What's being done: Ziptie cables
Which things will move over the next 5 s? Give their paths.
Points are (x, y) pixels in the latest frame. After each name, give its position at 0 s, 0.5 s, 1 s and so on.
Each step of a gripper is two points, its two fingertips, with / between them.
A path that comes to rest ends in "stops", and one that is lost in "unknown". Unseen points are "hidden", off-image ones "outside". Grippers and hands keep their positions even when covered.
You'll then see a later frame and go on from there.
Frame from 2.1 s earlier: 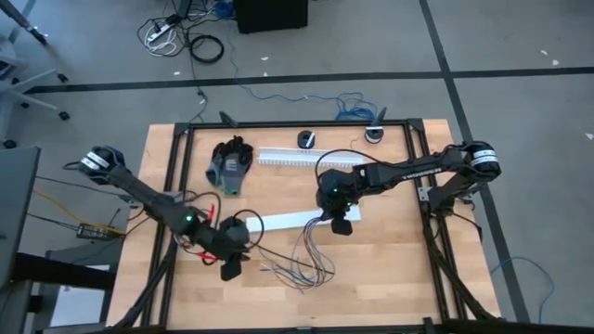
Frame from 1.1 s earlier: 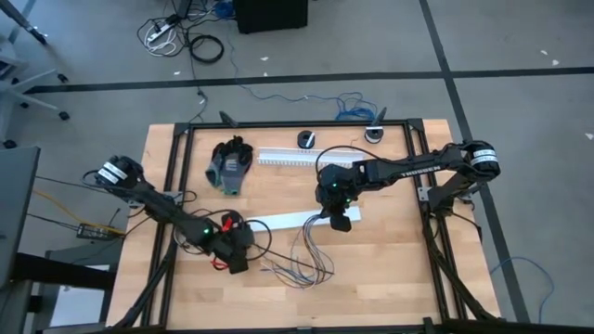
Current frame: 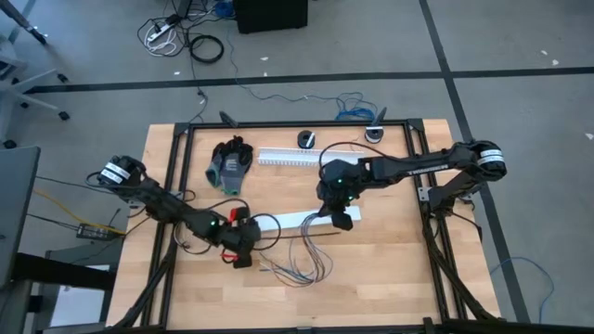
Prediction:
multicolored cable bundle: (310, 258) (304, 263) (281, 264) (274, 265) (290, 263) (294, 261) stops
black zip tie: (296, 237) (307, 221) (312, 216) (312, 217) (316, 235) (325, 247) (334, 259) (334, 259) (334, 259) (334, 254) (334, 253)
robot's left gripper: (257, 238)/(257, 238) (269, 223)/(269, 223) (271, 219)/(271, 219) (274, 219)/(274, 219) (277, 228)/(277, 228) (287, 235)/(287, 235) (295, 242)/(295, 242) stops
robot's right gripper: (319, 215)/(319, 215) (318, 238)/(318, 238) (286, 248)/(286, 248) (291, 235)/(291, 235) (318, 220)/(318, 220) (336, 224)/(336, 223) (352, 232)/(352, 230) (351, 250)/(352, 242) (369, 267)/(371, 259) (380, 276)/(379, 268) (378, 271)/(379, 267)

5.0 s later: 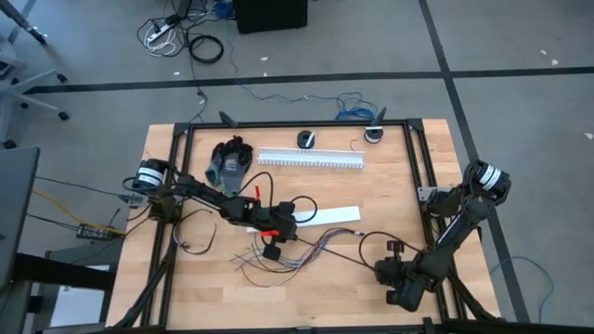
black zip tie: (334, 253) (334, 252) (334, 252) (334, 252) (333, 254) (326, 258) (321, 253) (320, 246) stops
robot's left gripper: (297, 238)/(297, 238) (296, 238)/(296, 238) (296, 238)/(296, 238) (296, 238)/(296, 238) (296, 238)/(296, 238) (297, 238)/(297, 238) (301, 242)/(301, 242) (307, 238)/(307, 239) (308, 238)/(308, 239) stops
robot's right gripper: (378, 271)/(379, 267) (377, 272)/(378, 267) (378, 268)/(379, 264) (376, 269)/(376, 264) (376, 269)/(376, 269) (357, 271)/(357, 271) (325, 257)/(325, 257) (321, 252)/(321, 252) (321, 244)/(321, 244) (316, 240)/(316, 240) (316, 240)/(316, 240)

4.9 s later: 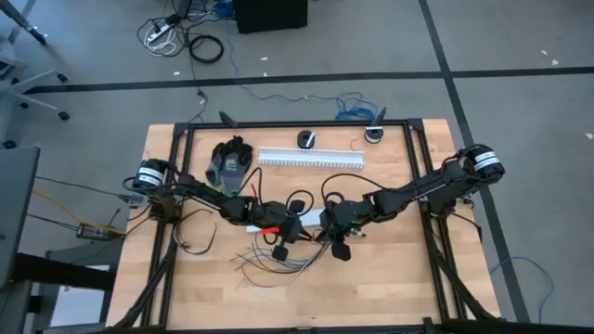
black zip tie: (324, 243) (323, 243) (322, 244) (320, 246) (342, 249) (347, 250) (347, 252) (347, 253) (349, 250) stops
robot's left gripper: (312, 238)/(312, 239) (313, 238)/(313, 239) (312, 239)/(312, 239) (311, 239)/(311, 239) (314, 233)/(314, 234) (310, 235)/(310, 235) (311, 236)/(311, 236) (312, 236)/(312, 236) (313, 235)/(312, 236) (311, 227)/(309, 236) (303, 226)/(303, 234)
robot's right gripper: (316, 240)/(316, 240) (316, 241)/(316, 241) (314, 246)/(314, 246) (313, 247)/(313, 247) (304, 253)/(302, 247) (317, 246)/(317, 241) (316, 242)/(316, 236) stops

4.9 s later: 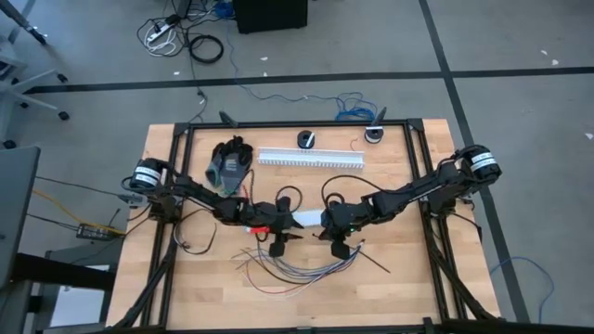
black zip tie: (352, 248) (342, 255) (339, 254) (336, 252) (334, 251) (334, 251) (334, 252) (334, 252) (334, 253) (333, 255) (330, 260)
robot's left gripper: (304, 229)/(303, 237) (303, 218)/(303, 225) (304, 215)/(305, 222) (305, 219)/(305, 225) (311, 222)/(310, 229) stops
robot's right gripper: (319, 239)/(319, 239) (312, 232)/(312, 232) (309, 228)/(309, 228) (308, 226)/(308, 226) (308, 226)/(308, 226) (308, 225)/(308, 225) (308, 225)/(308, 225) (308, 226)/(308, 226) (308, 227)/(308, 227) (309, 236)/(309, 229) (318, 242)/(316, 230)

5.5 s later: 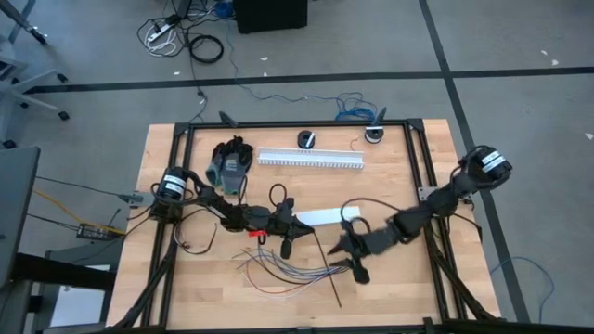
black zip tie: (327, 265) (330, 268) (334, 271) (335, 278) (334, 279) (334, 277) (336, 275) (337, 273) stops
robot's right gripper: (330, 267)/(327, 257) (346, 290)/(343, 277) (344, 308)/(340, 296) (347, 311)/(343, 300) (355, 321)/(351, 309) (351, 326)/(347, 315) (350, 321)/(347, 310) (351, 318)/(348, 308) (347, 310)/(345, 301) (346, 311)/(345, 302) (342, 304)/(342, 297)

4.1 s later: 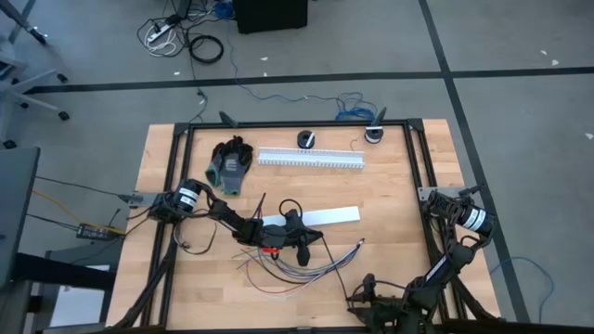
robot's right gripper: (347, 310)/(345, 301) (345, 311)/(344, 303) (342, 303)/(341, 295) (338, 304)/(339, 296) (337, 300)/(337, 293) (337, 291)/(337, 285) (340, 296)/(340, 290) (342, 293)/(341, 287) (343, 292)/(343, 288) stops

